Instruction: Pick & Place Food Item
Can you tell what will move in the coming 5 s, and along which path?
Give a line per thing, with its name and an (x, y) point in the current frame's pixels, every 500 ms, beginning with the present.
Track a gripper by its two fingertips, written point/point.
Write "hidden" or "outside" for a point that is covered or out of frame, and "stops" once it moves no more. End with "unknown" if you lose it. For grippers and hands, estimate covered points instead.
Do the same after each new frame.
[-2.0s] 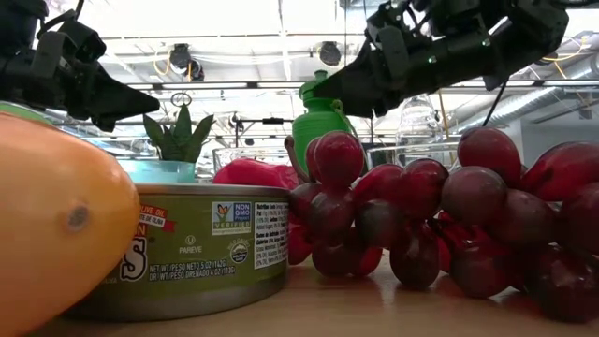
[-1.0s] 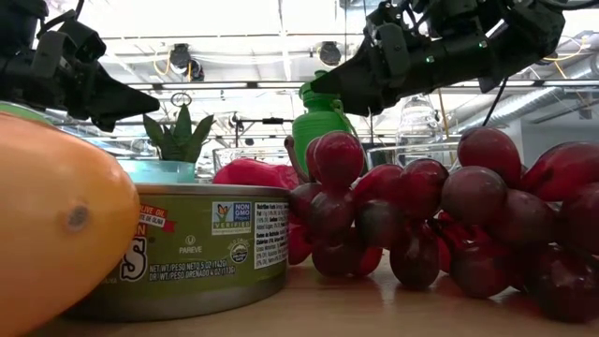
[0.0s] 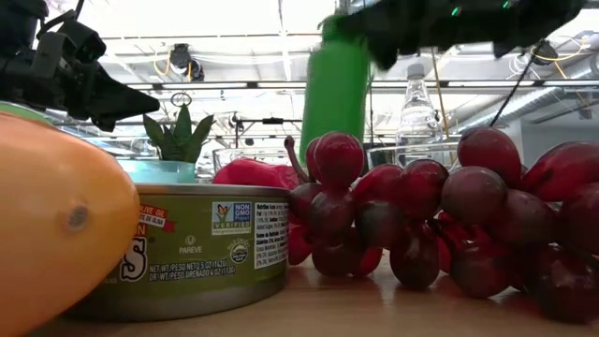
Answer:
green water bottle: (334, 101) (363, 109) (392, 118) (419, 132) (424, 155) (421, 161) stops
robot's right gripper: (333, 25)/(330, 43) outside (407, 37)/(407, 43) (414, 78)/(416, 81) (415, 107)/(418, 109) (412, 98)/(418, 104) (404, 39)/(407, 53) outside outside outside (459, 1)/(459, 1)

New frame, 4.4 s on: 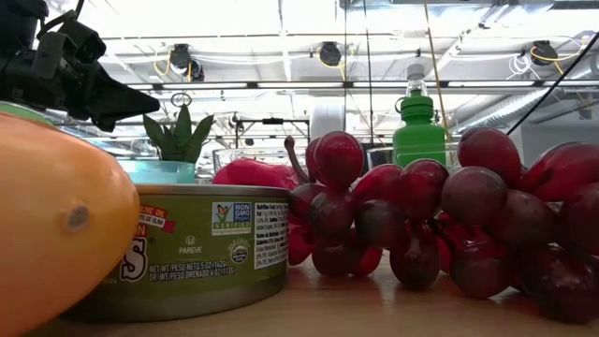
robot's left gripper: (159, 103)/(158, 101) (159, 103)/(158, 100) (161, 91)/(159, 88) (154, 51)/(150, 47) outside (370, 74)/(377, 50) (400, 110)/(412, 15) (386, 172)/(369, 120) (384, 227)/(392, 230) (416, 210)/(417, 203) (442, 81)/(440, 71)
robot's right gripper: outside outside (479, 17)/(479, 17) (462, 54)/(462, 54) (455, 63)/(455, 63) (455, 60)/(455, 60) (455, 52)/(455, 52) (451, 51)/(451, 51) (449, 56)/(449, 56) stops

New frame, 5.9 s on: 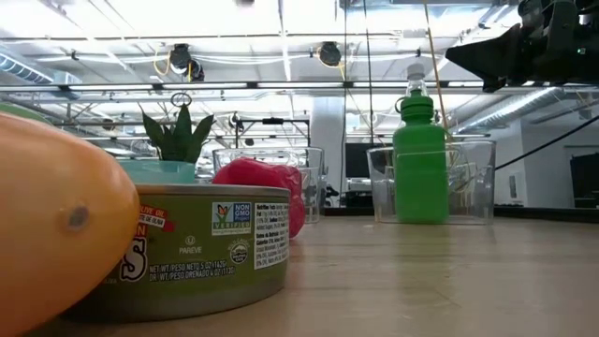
bunch of red grapes: hidden (168, 37) (160, 53) (173, 66) (226, 92) (279, 118) (282, 180) (279, 195) (276, 201) stops
robot's left gripper: outside outside (145, 31)/(142, 26) (145, 31)/(142, 26) (198, 17)/(197, 11) (280, 90)/(284, 87) (289, 158)/(292, 157) (287, 159)/(297, 155) (283, 124)/(302, 113) outside outside

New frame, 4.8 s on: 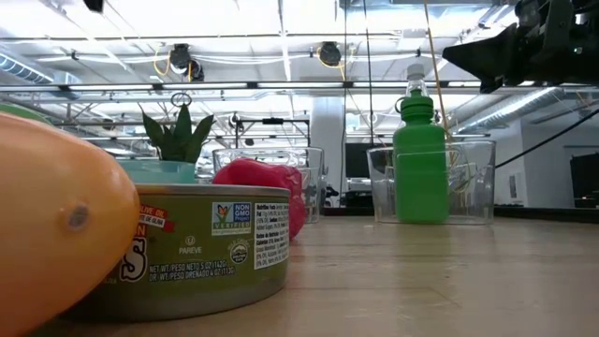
robot's left gripper: outside (167, 10)/(165, 6) (154, 31)/(152, 28) (162, 57)/(160, 53) (160, 89)/(157, 86) (161, 88)/(158, 84) (164, 104)/(163, 100) (162, 101)/(161, 97) stops
robot's right gripper: (444, 61)/(444, 61) (443, 65)/(443, 65) (443, 66)/(443, 66) (443, 65)/(443, 65) (444, 52)/(444, 52) (442, 60)/(442, 60) (442, 61)/(442, 61) (442, 62)/(442, 62) (446, 55)/(446, 55) (418, 43)/(418, 43) (393, 20)/(393, 20)

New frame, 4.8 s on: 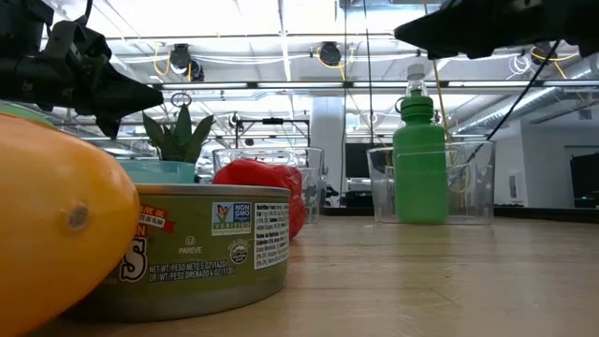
green-labelled tuna can: (168, 250) (168, 250) (168, 250) (168, 250) (168, 250) (198, 241) (251, 233) (311, 228) (371, 222) (383, 221) (383, 221)
robot's right gripper: (396, 31)/(396, 31) (392, 18)/(392, 18) (385, 21)/(385, 21) (313, 37)/(313, 37) (197, 119)/(197, 119) (233, 217)/(233, 217) (342, 243)/(342, 243) (393, 198)/(393, 198) (370, 189)/(370, 189) (376, 128)/(375, 129) (423, 156)/(399, 152)

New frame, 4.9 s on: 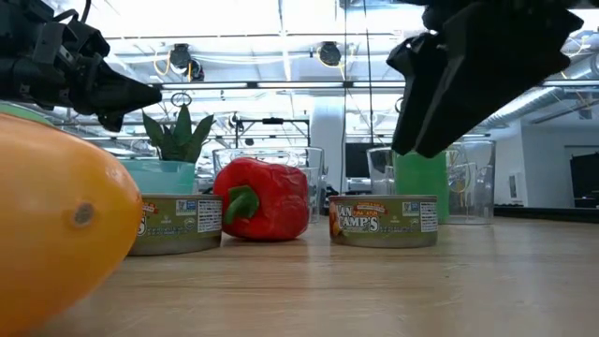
green-labelled tuna can: (383, 221) (381, 221) (371, 220) (352, 219) (368, 211) (385, 206) (388, 212) (386, 209) (380, 198) (365, 191) (354, 188)
red bell pepper: (260, 199) (260, 199) (260, 199) (253, 199) (248, 199) stops
robot's left gripper: (161, 95)/(159, 91) (161, 97)/(159, 94) (161, 98)/(159, 94) (161, 97)/(159, 94) (161, 97)/(159, 94) (148, 73)/(143, 68) (200, 59)/(194, 55) (291, 99)/(262, 102) (348, 132)/(335, 167) (349, 143)/(348, 185) (344, 158)/(344, 193)
robot's right gripper: (419, 153)/(399, 151) (420, 202)/(402, 187) (415, 235)/(401, 216) (407, 272)/(406, 270) (385, 190)/(385, 190) (380, 177)/(380, 177) (383, 188)/(383, 188) (382, 174)/(382, 174) (372, 156)/(372, 156) (360, 152)/(360, 152) (348, 148)/(348, 148)

